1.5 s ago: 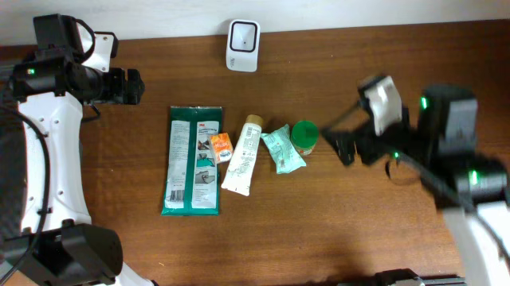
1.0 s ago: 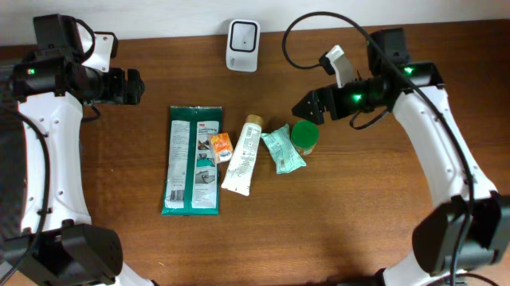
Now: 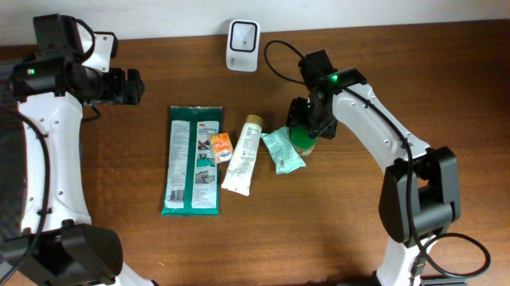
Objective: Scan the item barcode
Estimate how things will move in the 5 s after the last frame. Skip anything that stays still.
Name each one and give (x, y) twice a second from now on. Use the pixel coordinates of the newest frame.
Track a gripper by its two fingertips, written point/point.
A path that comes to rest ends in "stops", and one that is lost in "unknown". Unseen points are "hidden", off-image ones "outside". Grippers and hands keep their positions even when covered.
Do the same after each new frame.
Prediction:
green-lidded jar: (304, 139) (308, 142) (312, 144) (314, 145) (313, 136) (314, 134) (313, 134) (296, 131) (283, 125) (268, 110) (252, 58)
robot's right gripper: (291, 125)/(315, 132) (297, 145)/(318, 140) (299, 146)/(324, 132) (301, 152)/(322, 131) (303, 131)/(324, 128) (295, 127)/(330, 127) (301, 133)/(325, 129) (289, 124)/(304, 124) (265, 115)/(273, 116) (276, 118)/(286, 113) (247, 49)/(265, 35)

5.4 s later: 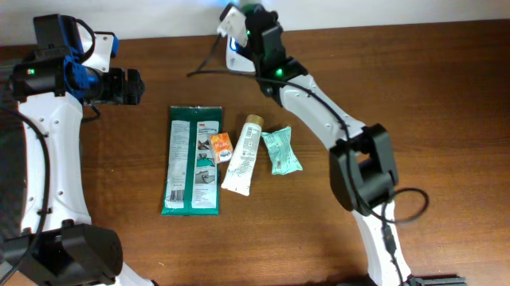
green-lidded jar: (250, 10) (248, 15) (310, 67) (372, 118) (393, 127) (402, 129) stops
robot's right gripper: (245, 30)/(255, 14) (243, 34)/(251, 18) (264, 51)/(282, 39) (365, 110)/(384, 112) (388, 119)/(404, 124) (392, 120)/(417, 129) (386, 99)/(422, 112) (310, 113)/(310, 113) (273, 143)/(273, 143) (280, 133)/(287, 132) (278, 132)/(284, 131)

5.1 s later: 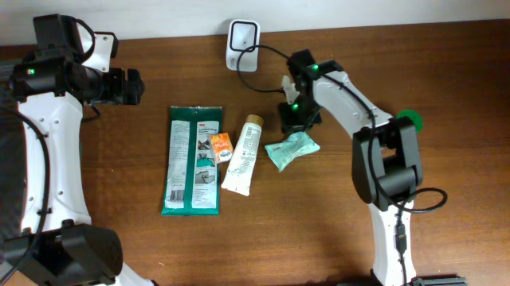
mint green packet: (292, 150) (292, 148) (277, 105) (261, 63) hidden (253, 11) (277, 34) (347, 84) (365, 112) (382, 140) (393, 156)
robot's right gripper: (284, 131)/(290, 131) (305, 132)/(327, 136) (291, 147)/(298, 149) (294, 85)/(294, 85) outside (253, 10)/(253, 10) (251, 19)/(251, 19) (359, 76)/(359, 76) (394, 143)/(394, 143) (380, 120)/(405, 126) (282, 112)/(304, 117)

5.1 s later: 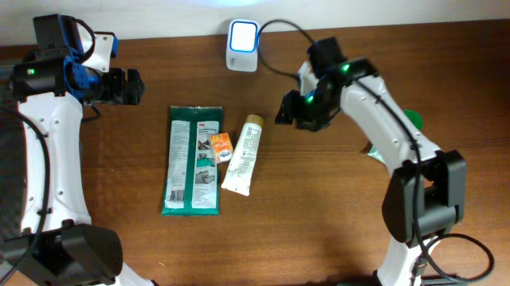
white tube with gold cap: (244, 156) (245, 156) (264, 154) (275, 152) (288, 149) (284, 149) (285, 129) (256, 106) (243, 53) (259, 37) (264, 39)
robot's right gripper: (276, 122)/(292, 126) (245, 161)/(255, 165) (267, 149)/(267, 149) (269, 157)/(277, 154) (281, 156)/(301, 155) (277, 166)/(290, 166) (286, 145)/(286, 145) (260, 126)/(260, 126) (253, 70)/(253, 70) (274, 44)/(274, 44) (279, 47)/(279, 47)

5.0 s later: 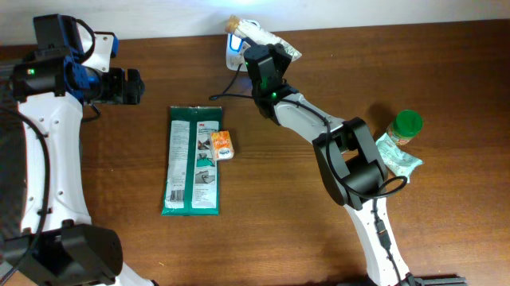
white tube with gold cap: (265, 40) (283, 60) (323, 101) (353, 133) (367, 151) stops
orange tissue pack: (222, 145) (222, 145) (222, 145) (222, 145) (222, 145) (222, 146) (229, 146) (241, 147) (253, 147) (255, 150) (250, 161)
robot's right gripper: (279, 47)/(279, 47) (284, 51)/(284, 51) (322, 115)/(323, 115) (355, 155)/(356, 155) (334, 116)/(364, 121) (214, 134)/(232, 129) (215, 144)/(226, 140) (242, 148)/(242, 148) (261, 128)/(271, 125) (250, 135)/(257, 133) (237, 170)/(243, 167)

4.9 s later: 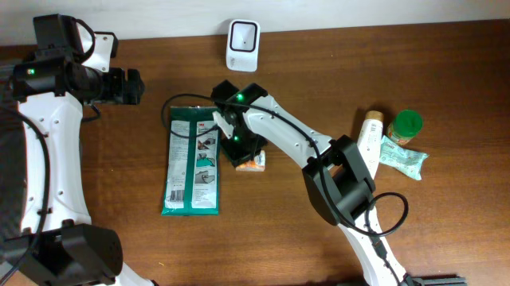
orange tissue pack: (250, 160) (249, 161) (245, 156) (241, 152) (241, 152) (241, 153) (250, 141) (266, 120) (276, 98) (278, 83) hidden
robot's right gripper: (235, 165)/(241, 161) (250, 183)/(257, 180) (260, 160)/(265, 157) (252, 136)/(265, 134) (241, 156)/(255, 156) (241, 161)/(250, 160) (258, 151)/(258, 151) (276, 123)/(276, 123) (283, 120)/(283, 120) (272, 47)/(272, 47) (259, 32)/(259, 32)

